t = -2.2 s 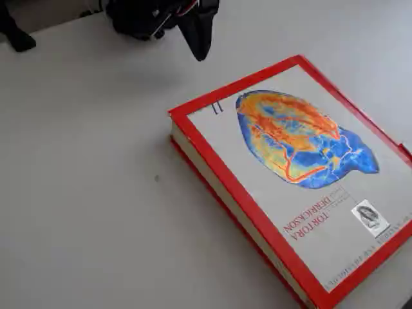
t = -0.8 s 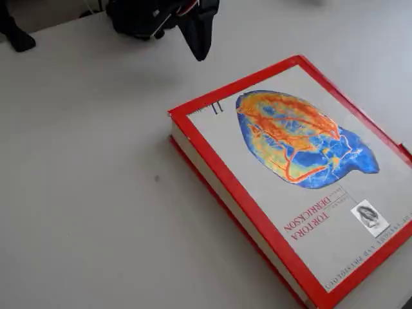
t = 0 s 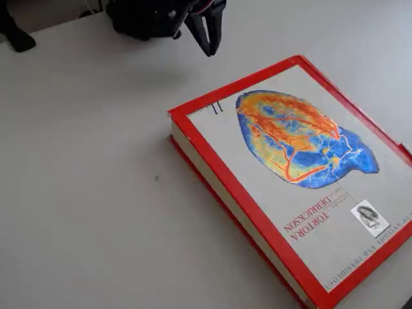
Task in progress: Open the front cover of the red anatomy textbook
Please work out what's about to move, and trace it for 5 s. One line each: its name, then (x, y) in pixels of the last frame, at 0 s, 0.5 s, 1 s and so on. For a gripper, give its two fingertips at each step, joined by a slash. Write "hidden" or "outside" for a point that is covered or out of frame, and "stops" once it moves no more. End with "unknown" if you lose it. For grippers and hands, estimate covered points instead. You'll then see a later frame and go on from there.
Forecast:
red textbook front cover: (301, 166) (301, 166) (301, 166) (301, 166) (301, 166) (305, 162) (325, 127) (355, 73) (371, 54) (376, 59) (377, 69)
black robot gripper: (209, 56)/(213, 55) (200, 74)/(209, 73) (191, 92)/(205, 92) (188, 100)/(203, 102) (186, 106)/(202, 110) (187, 99)/(205, 104) outside outside outside outside outside

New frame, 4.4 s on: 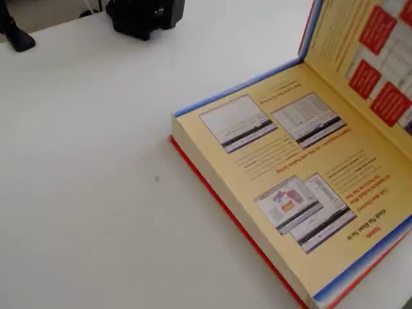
red textbook front cover: (376, 57) (377, 67) (379, 77) (380, 88) stops

